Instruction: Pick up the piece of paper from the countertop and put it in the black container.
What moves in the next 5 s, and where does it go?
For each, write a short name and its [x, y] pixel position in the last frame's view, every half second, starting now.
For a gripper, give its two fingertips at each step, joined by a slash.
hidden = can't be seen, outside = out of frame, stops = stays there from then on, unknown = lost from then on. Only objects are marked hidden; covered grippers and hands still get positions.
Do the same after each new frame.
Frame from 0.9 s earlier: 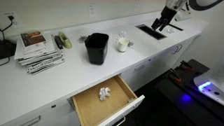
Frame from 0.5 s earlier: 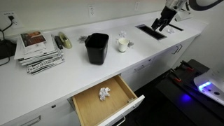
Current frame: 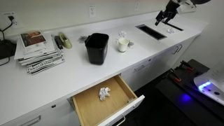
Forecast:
crumpled white paper: [170, 31] [170, 31] [170, 31] [170, 31] [170, 31] [170, 31] [169, 30] [169, 29] [169, 26] [170, 23] [172, 18]
gripper: [164, 24]/[156, 25] [178, 12]/[169, 12] [183, 14]/[174, 13] [182, 20]/[173, 18] [178, 24]/[170, 23] [175, 26]/[167, 24] [172, 28]/[166, 26] [169, 28]/[168, 27] [168, 27]/[168, 27] [172, 20]/[172, 20] [174, 13]/[174, 13]

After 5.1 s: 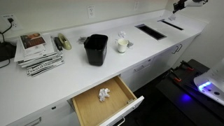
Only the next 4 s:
crumpled white paper: [172, 18] [161, 14] [144, 21] [125, 28] [113, 34] [105, 40] [99, 45] [101, 45] [101, 45]
gripper: [174, 12]/[174, 12] [164, 7]/[164, 7] [147, 14]/[147, 14] [129, 21]/[129, 21] [112, 27]/[112, 27] [101, 28]/[101, 28] [99, 24]/[98, 28] [105, 19]/[102, 26] [121, 14]/[119, 21]

